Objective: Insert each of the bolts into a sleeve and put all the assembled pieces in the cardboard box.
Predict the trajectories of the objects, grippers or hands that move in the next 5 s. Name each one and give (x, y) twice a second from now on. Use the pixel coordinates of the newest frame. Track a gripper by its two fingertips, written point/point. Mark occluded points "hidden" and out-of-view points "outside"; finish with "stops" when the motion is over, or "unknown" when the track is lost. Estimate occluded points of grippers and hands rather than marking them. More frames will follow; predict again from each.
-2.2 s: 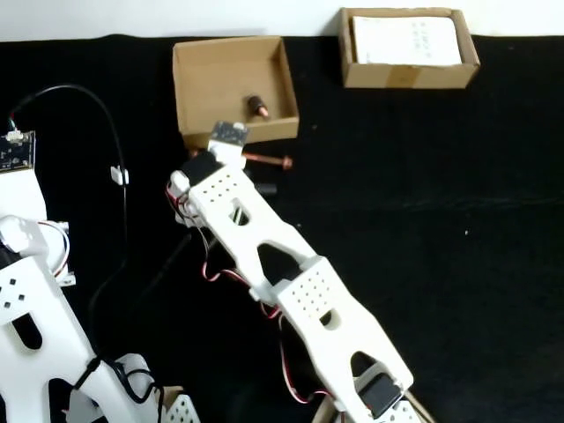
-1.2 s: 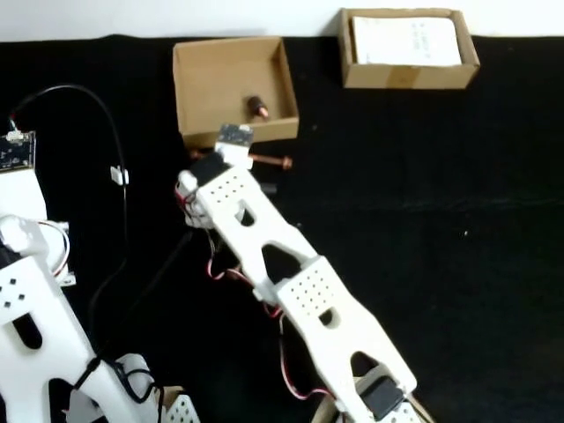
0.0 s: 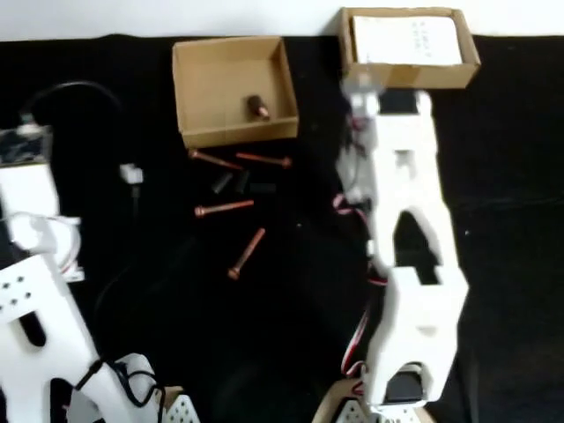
black sleeve: hidden hidden hidden (368, 261) hidden hidden hidden hidden hidden hidden (412, 233)
left gripper: (69, 253)/(51, 256) (80, 250)/(63, 252) (92, 247)/(74, 248) (98, 245)/(80, 245) (99, 246)/(81, 245) (100, 246)/(82, 244) (101, 246)/(83, 244) (101, 246)/(84, 244) (101, 246)/(84, 244) (166, 223)/(147, 218) (223, 195)/(202, 193)
right gripper: (362, 208)/(375, 204) (362, 228)/(375, 224) (362, 248)/(375, 244) (369, 257)/(383, 253) (368, 249)/(382, 247) (356, 248)/(370, 246) (356, 249)/(370, 247) (369, 244)/(383, 243) (390, 236)/(405, 236) (410, 238)/(425, 242) (404, 231)/(420, 239)

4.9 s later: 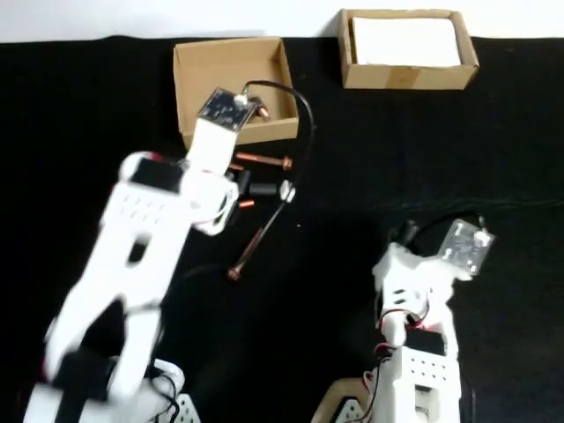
black sleeve: (406, 234) (436, 233) (435, 233) (434, 233) (434, 233) (434, 233) (434, 233) (434, 233) (434, 233) (428, 229) (376, 207)
copper bolt: (224, 208) (224, 208) (224, 208) (224, 213) (215, 225) (209, 232) (211, 232) (220, 226) (232, 219) (233, 195) (211, 174)
left gripper: (224, 197)/(202, 189) (220, 188)/(204, 210) (211, 194)/(200, 217) (207, 203)/(201, 218) (211, 207)/(200, 214) (214, 212)/(201, 213) (218, 215)/(205, 214) (228, 209)/(216, 207) (241, 202)/(229, 199) (243, 181)/(229, 177) (218, 177)/(202, 172)
right gripper: (398, 231)/(414, 239) (427, 229)/(441, 241) (427, 229)/(441, 241) (426, 229)/(440, 241) (426, 229)/(440, 241) (426, 229)/(440, 241) (426, 229)/(440, 241) (426, 229)/(440, 241) (426, 229)/(440, 241) (419, 226)/(434, 236) (368, 207)/(385, 209)

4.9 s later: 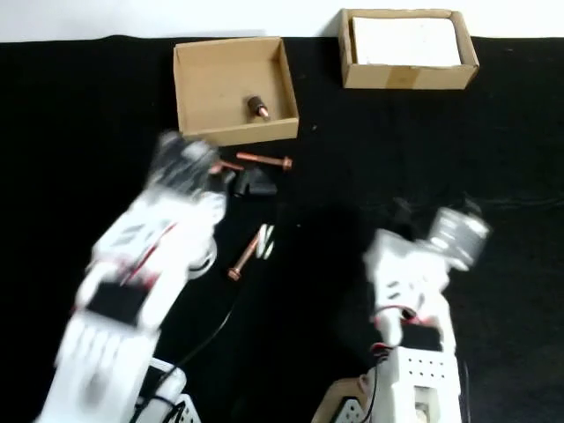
black sleeve: (401, 212) (278, 183) (265, 182) (276, 180) (287, 177) (295, 174) (295, 174) hidden (298, 175) (303, 164) (307, 105)
copper bolt: (214, 173) (196, 180) (244, 159) (258, 146) (272, 133) (284, 124) (290, 132) (298, 151) (298, 170) (303, 160) (308, 101)
left gripper: (221, 176)/(206, 171) (203, 182)/(183, 175) (247, 154)/(226, 145) (263, 143)/(242, 134) (279, 131)/(259, 122) (292, 122)/(273, 114) (298, 130)/(279, 122) (306, 154)/(288, 145) (303, 182)/(279, 167) (275, 191)/(226, 160) (192, 181)/(124, 162)
right gripper: (392, 211)/(410, 216) (270, 187)/(286, 181) (257, 188)/(274, 179) (268, 185)/(285, 176) (279, 182)/(295, 174) (287, 180)/(304, 172) (288, 180)/(304, 172) (288, 180)/(305, 172) (290, 180)/(307, 172) (295, 167)/(312, 160) (298, 108)/(316, 102)

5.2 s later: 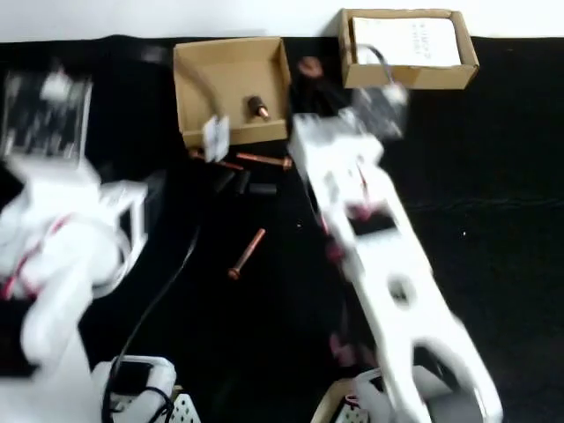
black sleeve: (308, 81) (278, 80) (254, 86) hidden hidden hidden (279, 104) stops
copper bolt: (309, 78) (278, 78) (254, 85) hidden hidden hidden (279, 102) stops
assembled bolt and sleeve: (258, 108) (258, 108) (251, 100) (243, 100) (217, 108) (202, 112) stops
left gripper: (159, 177)/(84, 163) (139, 228)/(88, 219) (148, 251)/(102, 244) (148, 249)/(102, 242) (127, 250)/(84, 250) (109, 241)/(71, 245) (102, 236)/(67, 241) (102, 234)/(66, 239) (99, 227)/(64, 233) (97, 220)/(62, 226) (97, 221)/(62, 227)
right gripper: (300, 84)/(317, 79) (270, 82)/(286, 80) (247, 89)/(262, 85) (246, 96)/(271, 88) (251, 105)/(280, 96) (259, 137)/(282, 122) (264, 169)/(281, 149) (264, 191)/(273, 168) (263, 198)/(267, 178) (264, 197)/(265, 182) (278, 196)/(280, 182)

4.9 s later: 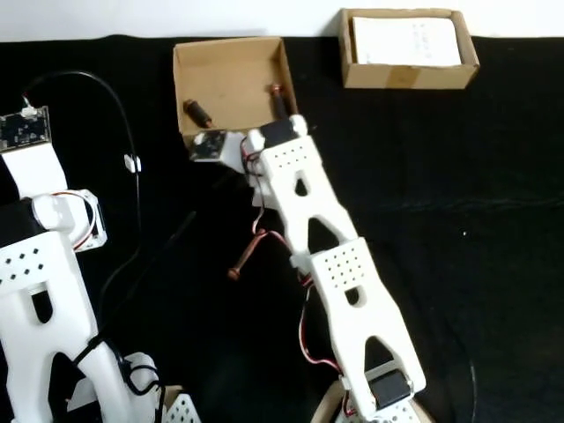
left gripper: (97, 220)/(62, 226) (100, 229)/(65, 234) (116, 234)/(81, 235) (157, 236)/(123, 232) (210, 241)/(179, 230) (249, 229)/(221, 213) (269, 192)/(241, 172) (276, 171)/(253, 149) (267, 175)/(252, 150) (260, 175)/(255, 153) (257, 174)/(256, 157)
right gripper: (268, 199)/(270, 185) (330, 210)/(335, 196) (367, 248)/(377, 237) (371, 269)/(383, 260) (366, 274)/(380, 268) (363, 277)/(378, 272) stops

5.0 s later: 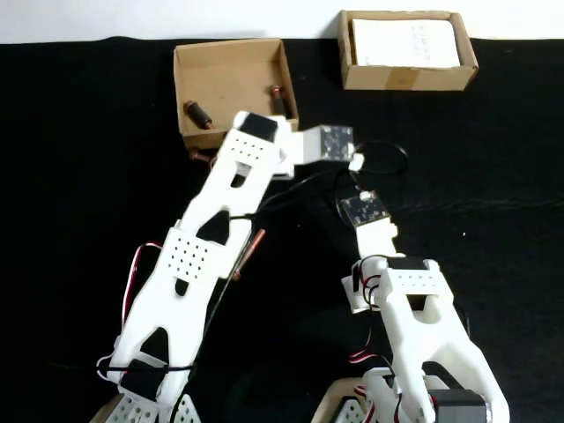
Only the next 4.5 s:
black sleeve: hidden hidden hidden hidden hidden hidden hidden (415, 235) (351, 211) hidden
copper bolt: hidden hidden hidden hidden hidden hidden hidden (164, 115) (150, 170) (246, 157)
left gripper: (257, 174)/(256, 157) (255, 177)/(256, 165) (269, 204)/(273, 193) (271, 201)/(273, 190) (270, 190)/(268, 179) (268, 179)/(264, 168) (229, 156)/(220, 145) (181, 130)/(165, 120) (158, 179)/(137, 169) (255, 161)/(235, 153)
right gripper: (363, 277)/(378, 272) (363, 277)/(378, 272) (363, 277)/(378, 272) (363, 277)/(378, 272) (363, 277)/(378, 272) (363, 277)/(378, 272) (380, 261)/(397, 258) (400, 242)/(421, 241) (341, 215)/(361, 211) (297, 209)/(316, 202)

